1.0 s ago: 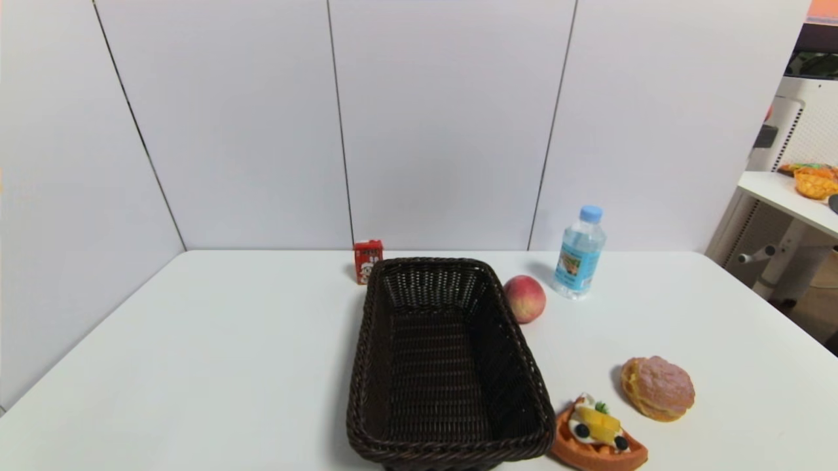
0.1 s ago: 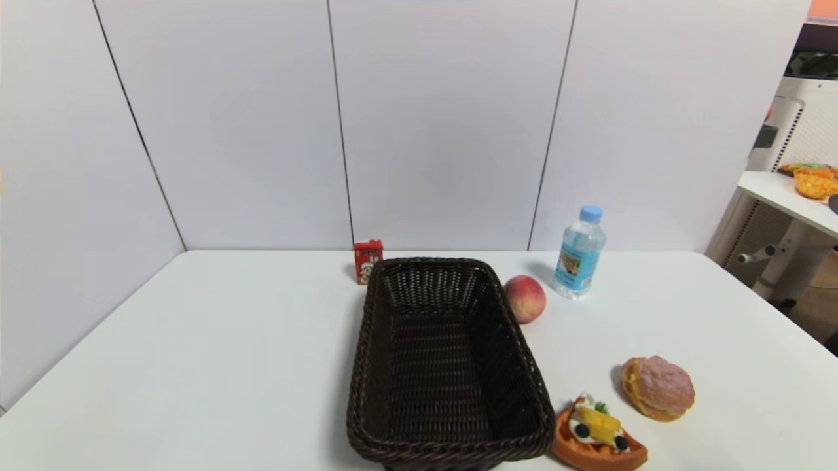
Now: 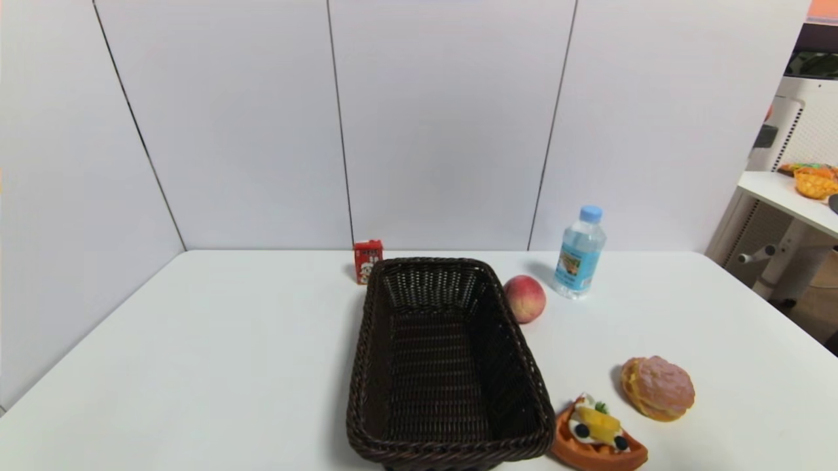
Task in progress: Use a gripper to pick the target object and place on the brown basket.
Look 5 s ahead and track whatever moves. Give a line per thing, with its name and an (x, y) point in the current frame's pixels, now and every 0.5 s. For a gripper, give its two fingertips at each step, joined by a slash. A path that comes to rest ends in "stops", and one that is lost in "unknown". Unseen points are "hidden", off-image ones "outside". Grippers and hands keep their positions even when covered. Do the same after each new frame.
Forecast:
pink-topped cream puff: (657, 389) (657, 389) (657, 389) (657, 389) (657, 389) (657, 389) (657, 389) (659, 390) (653, 372) (621, 315) (524, 289)
robot's right gripper: outside (720, 138)/(802, 129) (670, 278)/(738, 264) (676, 353)/(738, 335) (660, 387)/(713, 367) (639, 385)/(689, 366) (634, 391)/(682, 372) (649, 391)/(674, 380) (648, 377)/(669, 369) (622, 316)/(641, 305) (523, 287)/(538, 270)

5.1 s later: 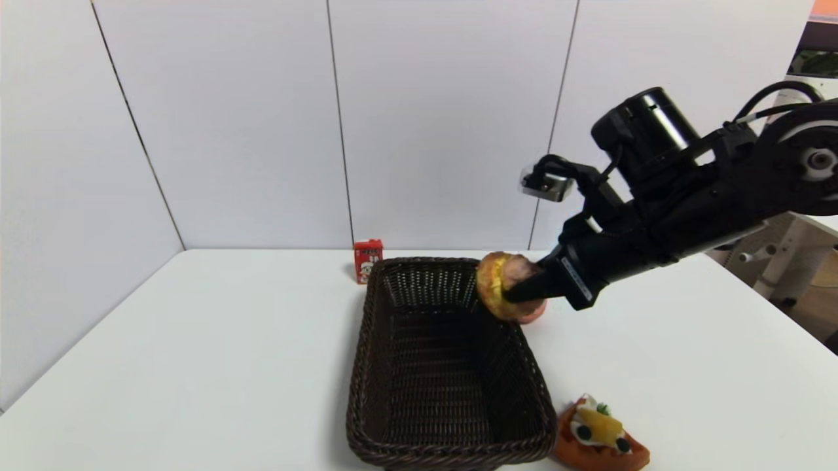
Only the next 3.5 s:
pink-topped cream puff: (511, 287) (468, 310) (428, 358) (452, 358) stops
robot's right gripper: (513, 290)/(527, 272) (467, 317)/(485, 288) (464, 319)/(489, 280) (485, 286)/(516, 249) (625, 247)/(661, 213) (808, 394)/outside outside outside

